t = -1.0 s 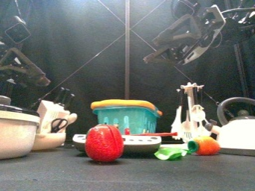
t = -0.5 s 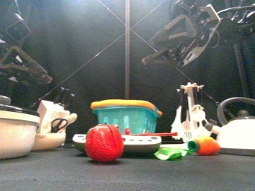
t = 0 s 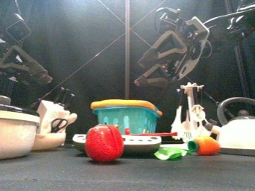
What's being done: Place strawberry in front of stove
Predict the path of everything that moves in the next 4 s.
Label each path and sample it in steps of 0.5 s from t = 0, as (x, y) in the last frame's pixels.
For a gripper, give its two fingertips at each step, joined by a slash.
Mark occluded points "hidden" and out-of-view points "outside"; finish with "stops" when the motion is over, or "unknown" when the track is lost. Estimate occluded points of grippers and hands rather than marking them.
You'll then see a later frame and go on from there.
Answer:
right gripper: (139, 63)/(135, 82) (123, 89)/(121, 105) (117, 112)/(114, 121) (120, 124)/(118, 124) (114, 127)/(113, 128) (106, 131)/(106, 132) (99, 132)/(99, 133) (94, 130)/(95, 131) (105, 114)/(104, 114)

